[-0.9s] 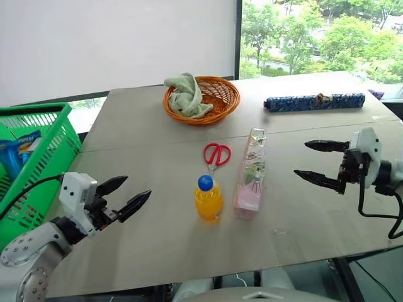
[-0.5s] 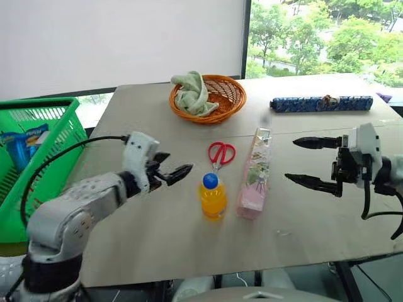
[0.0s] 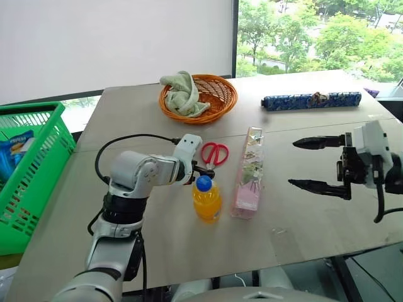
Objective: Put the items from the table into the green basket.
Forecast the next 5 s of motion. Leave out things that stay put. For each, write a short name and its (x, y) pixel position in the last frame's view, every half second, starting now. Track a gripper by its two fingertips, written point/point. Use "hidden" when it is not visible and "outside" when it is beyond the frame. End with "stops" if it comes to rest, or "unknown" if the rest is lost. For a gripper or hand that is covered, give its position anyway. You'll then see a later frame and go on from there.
red-handled scissors: (212, 162) (213, 160) (176, 157) (113, 162) (113, 162) (113, 162) (109, 164) (104, 165) (104, 163) (105, 162) (96, 169)
orange juice bottle with blue cap: (207, 199) (215, 194) (204, 199) (210, 199) (208, 198) (209, 198) (209, 193) (93, 111) (14, 138) hidden (3, 232)
long pink box: (249, 174) (255, 173) (246, 174) (252, 175) (250, 173) (251, 173) (248, 173) (244, 174) (244, 174) (245, 174) (238, 173)
left gripper: (203, 164)/(215, 174) (208, 167)/(212, 174) (175, 168)/(177, 170) (117, 167)/(125, 169) (154, 185)/(172, 202) (187, 186)/(202, 211) (206, 185)/(215, 207) (97, 112)/(113, 118) (14, 131)/(21, 128) (31, 97)/(61, 99) (198, 135)/(209, 139)
right gripper: (293, 144)/(288, 181) (290, 143)/(286, 182) (280, 144)/(276, 184) (271, 144)/(270, 185) (276, 147)/(276, 187) (291, 151)/(291, 191) (291, 150)/(295, 191) (237, 107)/(233, 147) (193, 74)/(184, 116) (196, 81)/(189, 125) (266, 128)/(258, 161)

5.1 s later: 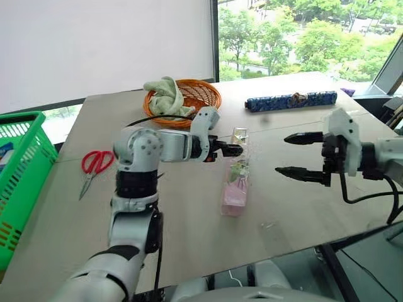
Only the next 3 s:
red-handled scissors: (93, 171) (87, 174) (83, 177) (106, 162) (125, 152) (123, 153) (118, 155)
orange juice bottle with blue cap: (3, 232) (1, 245) hidden (21, 214) (37, 194) (33, 196) (26, 199)
long pink box: (236, 173) (237, 171) (224, 160) (97, 116) (16, 98) (5, 106) (33, 146)
left gripper: (238, 147)/(243, 151) (240, 166)/(250, 177) (221, 163)/(228, 168) (90, 126)/(101, 130) (6, 113)/(21, 114) (0, 118)/(6, 119) (0, 104)/(4, 107)
right gripper: (283, 140)/(275, 169) (288, 140)/(278, 169) (275, 139)/(266, 172) (200, 96)/(193, 130) (183, 79)/(180, 117) (198, 87)/(201, 130) (214, 91)/(214, 132)

